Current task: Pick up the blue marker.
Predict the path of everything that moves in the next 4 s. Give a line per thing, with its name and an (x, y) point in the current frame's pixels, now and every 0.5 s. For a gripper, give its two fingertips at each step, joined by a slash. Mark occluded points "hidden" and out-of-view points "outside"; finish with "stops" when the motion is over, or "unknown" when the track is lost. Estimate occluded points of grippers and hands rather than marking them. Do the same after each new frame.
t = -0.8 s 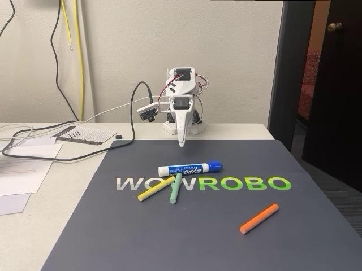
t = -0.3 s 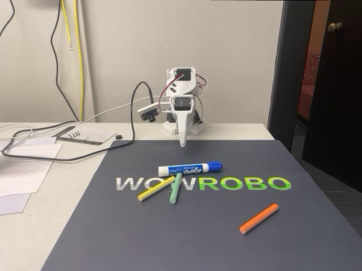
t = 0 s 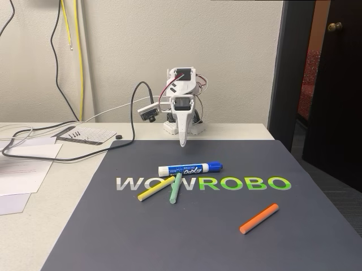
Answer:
blue Expo marker: (191, 169) (191, 169) (191, 169) (191, 169) (191, 169) (190, 168) (189, 167) (187, 166) (192, 124)
gripper: (183, 147)/(183, 146) (186, 147)/(186, 147) (187, 128)/(187, 127) (182, 158)/(187, 159) (184, 161)/(188, 163) (191, 161)/(196, 165) (191, 169)/(196, 174) (193, 168)/(195, 170) (197, 132)/(199, 132)

